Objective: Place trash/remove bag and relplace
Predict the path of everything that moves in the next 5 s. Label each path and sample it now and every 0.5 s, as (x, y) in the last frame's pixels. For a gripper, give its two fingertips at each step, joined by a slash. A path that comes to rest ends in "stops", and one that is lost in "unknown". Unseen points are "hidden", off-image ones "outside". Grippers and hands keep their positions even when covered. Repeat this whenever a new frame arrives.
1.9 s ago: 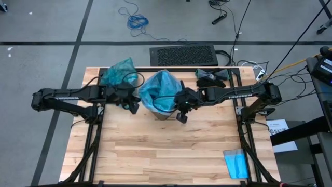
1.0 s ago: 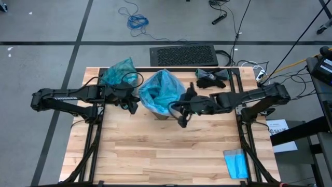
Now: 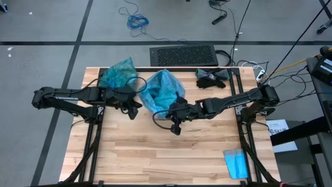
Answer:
robot's left gripper: (142, 105)/(142, 105) (151, 111)/(151, 111) (158, 116)/(158, 116) (152, 120)/(152, 120) (147, 112)/(147, 112) (144, 103)/(144, 103) (143, 98)/(143, 98) (142, 97)/(142, 97) (142, 96)/(142, 96) (141, 94)/(141, 94) (141, 90)/(141, 90)
robot's right gripper: (166, 117)/(166, 117) (166, 116)/(166, 116) (166, 116)/(166, 116) (178, 105)/(178, 105) (174, 81)/(174, 81) (171, 71)/(171, 71) (169, 73)/(169, 73) (167, 74)/(167, 74) (168, 71)/(168, 71) (170, 69)/(170, 69) (168, 76)/(168, 76)

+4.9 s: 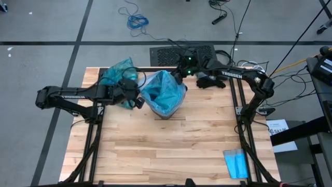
robot's left gripper: (141, 90)/(141, 90) (144, 93)/(144, 93) (144, 93)/(144, 93) (145, 94)/(145, 94) (145, 94)/(145, 94) (145, 94)/(145, 94) (145, 95)/(145, 95) (145, 95)/(145, 95) (145, 95)/(145, 95) stops
robot's right gripper: (169, 75)/(169, 75) (170, 82)/(170, 82) (180, 75)/(180, 75) (186, 91)/(187, 91) (182, 94)/(185, 91) (187, 90)/(188, 90) (187, 93)/(187, 93) (185, 94)/(185, 94) (184, 97)/(184, 97) (188, 96)/(189, 95) (188, 91)/(191, 88)

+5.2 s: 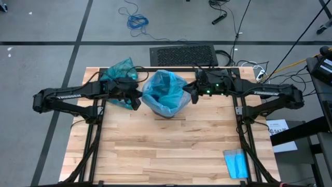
blue plastic bin liner: (166, 92) (166, 93) (167, 94) (169, 96) (172, 97) (174, 97) (175, 96) stops
small grey trash bin: (166, 97) (166, 97) (167, 97) (169, 98) (172, 99) (174, 99) stops
robot's left gripper: (144, 94)/(144, 94) (139, 96)/(139, 96) (140, 100)/(140, 100) (143, 100)/(143, 100) (156, 100)/(156, 100) (153, 98)/(153, 98) (149, 106)/(149, 106) (155, 107)/(155, 107) (152, 105)/(152, 105) (164, 99)/(164, 99) (169, 95)/(169, 95)
robot's right gripper: (183, 88)/(183, 88) (167, 88)/(167, 88) (166, 93)/(166, 93) (163, 103)/(163, 103) (168, 102)/(168, 102) (172, 105)/(172, 105) (171, 104)/(171, 104) (171, 104)/(171, 104) (171, 99)/(171, 99) (174, 89)/(174, 89) (175, 92)/(175, 92)

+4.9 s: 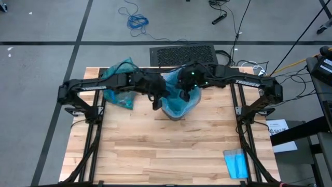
blue plastic bin liner: (178, 95) (175, 95) (171, 96) (167, 97) (165, 99) stops
small grey trash bin: (177, 99) (175, 100) (171, 100) (167, 102) (165, 102) stops
robot's left gripper: (170, 94)/(170, 94) (163, 95)/(163, 95) (163, 94)/(163, 94) (166, 95)/(166, 95) (166, 94)/(166, 94) (166, 94)/(166, 94) (164, 97)/(164, 97) (166, 96)/(166, 96) (166, 97)/(166, 97) (165, 97)/(165, 97) (165, 85)/(165, 85)
robot's right gripper: (176, 87)/(176, 87) (172, 97)/(172, 97) (164, 103)/(164, 103) (165, 102)/(165, 102) (167, 103)/(167, 103) (169, 103)/(169, 103) (167, 101)/(167, 101) (167, 100)/(167, 100) (173, 87)/(173, 87) (173, 82)/(173, 82) (172, 83)/(172, 83)

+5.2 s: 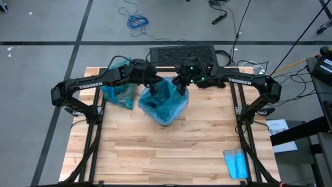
blue plastic bin liner: (163, 100) (163, 100) (159, 103) (155, 105) (154, 106) (154, 106) (154, 106) (154, 106) (154, 106) (157, 105) (160, 105)
small grey trash bin: (164, 103) (164, 103) (160, 105) (156, 107) (155, 108) (155, 108) (155, 108) (155, 108) (155, 108) (158, 107) (160, 107)
robot's left gripper: (163, 79)/(163, 79) (159, 77)/(159, 77) (151, 85)/(151, 85) (146, 89)/(146, 89) (145, 86)/(145, 86) (152, 93)/(152, 93) (160, 105)/(160, 105) (162, 94)/(162, 94) (160, 92)/(160, 92) (162, 101)/(162, 101) (163, 97)/(163, 97)
robot's right gripper: (171, 83)/(171, 83) (171, 83)/(171, 83) (171, 84)/(171, 84) (171, 84)/(171, 84) (174, 83)/(174, 83) (178, 94)/(178, 94) (179, 101)/(180, 99) (176, 105)/(178, 101) (183, 110)/(185, 107) (177, 113)/(177, 113) (179, 96)/(179, 96)

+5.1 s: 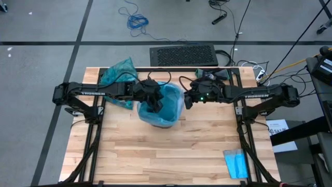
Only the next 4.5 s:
robot's left gripper: (163, 97)/(163, 97) (163, 97)/(163, 97) (163, 97)/(163, 97) (163, 97)/(163, 97) (163, 97)/(163, 97) (162, 97)/(162, 97) (161, 95)/(161, 95) (149, 98)/(149, 98) (129, 94)/(129, 94) (133, 111)/(133, 111)
robot's right gripper: (180, 95)/(180, 95) (185, 94)/(186, 93) (184, 94)/(186, 92) (183, 93)/(183, 92) (183, 90)/(183, 90) (178, 95)/(178, 95) (177, 96)/(177, 96) (178, 95)/(179, 95) (186, 98)/(189, 96) (181, 112)/(181, 112)

